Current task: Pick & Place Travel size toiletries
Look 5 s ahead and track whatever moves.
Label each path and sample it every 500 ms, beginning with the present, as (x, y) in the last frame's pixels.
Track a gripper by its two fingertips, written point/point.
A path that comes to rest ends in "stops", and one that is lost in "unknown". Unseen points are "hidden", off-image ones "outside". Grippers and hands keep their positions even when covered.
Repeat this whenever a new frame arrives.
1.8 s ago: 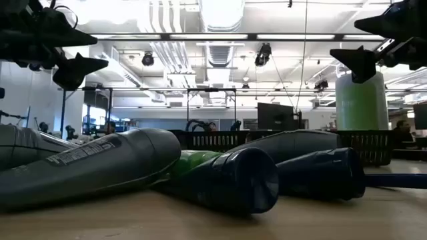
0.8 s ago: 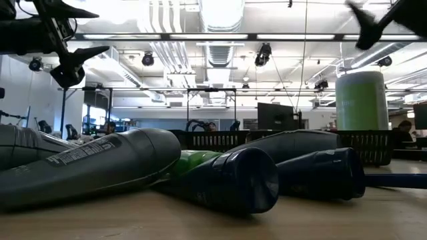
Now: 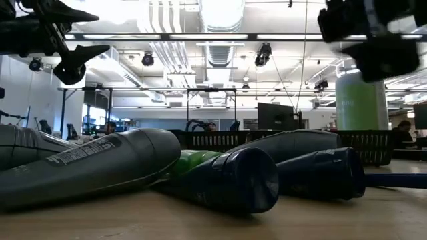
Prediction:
blue razor: (410, 181) (410, 181) (411, 180) (412, 180) (385, 91) (346, 72) hidden hidden hidden hidden hidden
grey bottle: (284, 149) (284, 149) (284, 149) (284, 149) (284, 149) (284, 149) (284, 149) (281, 150) (278, 150) (267, 150) (259, 149)
navy blue tube: (223, 181) (223, 181) (223, 181) (223, 181) (223, 181) (223, 181) (223, 181) (223, 181) (222, 181) (217, 182) (213, 182)
navy blue tube: (314, 175) (314, 175) (314, 175) (314, 175) (314, 175) (314, 175) (314, 175) (311, 176) (309, 177) (303, 179) (300, 180)
robot's left gripper: (108, 52)/(100, 25) (107, 59)/(100, 31) stops
robot's right gripper: outside/(339, 54) (369, 54)/outside outside outside (394, 86)/(398, 89) (331, 98)/(334, 98) (340, 132)/(350, 133) (312, 107)/(335, 113) (311, 131)/(322, 139) (258, 125)/(296, 140) (257, 172)/(288, 173)

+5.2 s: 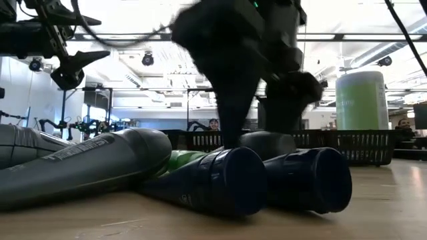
grey bottle: (257, 149) (260, 149) (258, 149) (248, 87) (281, 86) (280, 121) hidden hidden hidden hidden hidden
green bottle: hidden hidden hidden (284, 162) (284, 162) (284, 162) (284, 162) (284, 162) (283, 162) (280, 162) (257, 141)
robot's right gripper: (229, 145)/(269, 155) (231, 179)/(265, 177) (236, 176)/(257, 175) (229, 97)/(254, 106) (265, 97)/(289, 100) (261, 140)/(284, 143) (254, 140)/(285, 144) (245, 108)/(286, 121) (244, 146)/(303, 156) (251, 175)/(306, 174) (264, 174)/(283, 173)

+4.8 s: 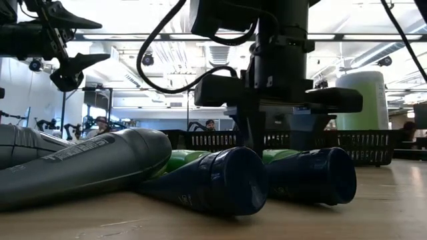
green bottle: (279, 162) (224, 109) (210, 114) hidden hidden hidden hidden hidden hidden hidden hidden
robot's left gripper: (108, 61)/(102, 33) (108, 61)/(102, 33) (108, 61)/(102, 33) (108, 61)/(103, 33) (106, 61)/(104, 30) (102, 81)/(103, 48) (56, 88)/(20, 67) (26, 109)/outside (7, 164)/outside (7, 179)/outside (31, 118)/outside
robot's right gripper: (259, 176)/(293, 175) (209, 112)/(225, 117) (198, 124)/(210, 127) (203, 137)/(224, 141) (199, 100)/(233, 108) (241, 51)/(260, 71) (259, 55)/(278, 77) (260, 55)/(284, 84) (260, 55)/(285, 85) (262, 55)/(287, 86) (272, 34)/(305, 77)

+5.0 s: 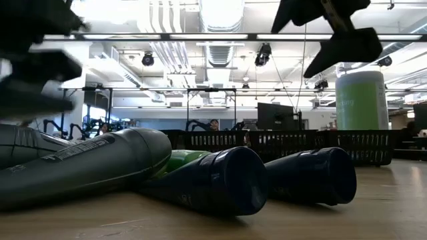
grey bottle: (23, 105) (133, 44) (206, 29) (212, 29) (227, 46) (243, 63) (286, 98) (294, 130) hidden hidden hidden
robot's left gripper: (31, 118)/outside (142, 64)/(130, 56) (206, 51)/(202, 43) (212, 53)/(209, 46) (213, 53)/(210, 46) (201, 61)/(197, 53) (127, 89)/(114, 84) (89, 97)/(67, 74) (74, 115)/(43, 87) (41, 120)/(7, 86) (20, 146)/outside
robot's right gripper: (272, 34)/(305, 77) (229, 10)/(258, 59) (213, 11)/(240, 60) (215, 13)/(234, 50) (217, 18)/(231, 45) (229, 39)/(239, 54) (282, 93)/(293, 99) (283, 129)/(300, 132) (256, 105)/(286, 112) (282, 93)/(309, 97) (291, 87)/(315, 91)

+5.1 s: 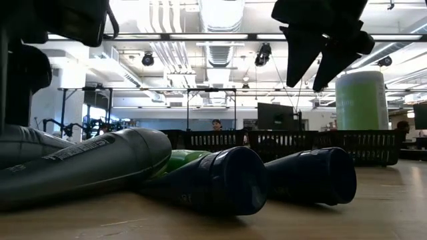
grey bottle: (30, 150) (37, 144) (60, 112) (112, 8) (138, 10) (163, 11) (174, 15) (176, 21) (176, 23) (175, 24) (180, 41)
robot's left gripper: (16, 151)/outside (38, 185)/(28, 193) (47, 131)/(34, 125) (111, 31)/(103, 12) (163, 32)/(163, 21) (169, 33)/(168, 23) (171, 38)/(171, 29) (171, 41)/(171, 34) (172, 44)/(172, 36) stops
robot's right gripper: (290, 87)/(315, 91) (276, 75)/(299, 90) (244, 37)/(270, 72) outside/(198, 44) outside/(195, 45) outside/(187, 32) (179, 3)/(185, 23) outside/(186, 27) outside/(190, 43) (177, 1)/(187, 35) (182, 18)/(188, 36)

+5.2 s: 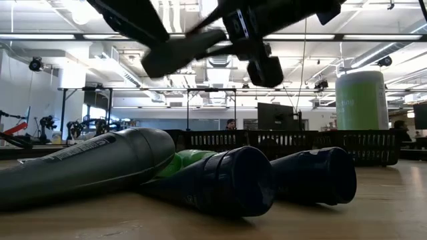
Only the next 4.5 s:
grey bottle: (183, 53) (266, 68) (270, 99) (273, 126) (270, 132) stops
grey bottle: (85, 168) (85, 168) (85, 168) (85, 168) (85, 168) (85, 168) (85, 168) (92, 163) (127, 83) (173, 9)
navy blue tube: (217, 183) (217, 183) (217, 183) (217, 183) (217, 183) (217, 183) (217, 183) (222, 183) (231, 185) (231, 185)
robot's left gripper: (166, 50)/(167, 36) (110, 83)/(101, 78) (78, 93)/(67, 74) (81, 74)/(72, 43) (81, 82)/(61, 48) (99, 131)/(94, 100) (85, 174)/(84, 186) (80, 192)/(69, 210) (118, 97)/(115, 94) (173, 31)/(174, 19)
robot's right gripper: (188, 39)/(196, 56) (261, 69)/(270, 75) (269, 111)/(281, 110) (266, 110)/(287, 106) (273, 83)/(295, 83) (314, 81)/(335, 79) (340, 80)/(364, 78) (337, 74)/(359, 77) (323, 37)/(342, 53) outside/(261, 3)

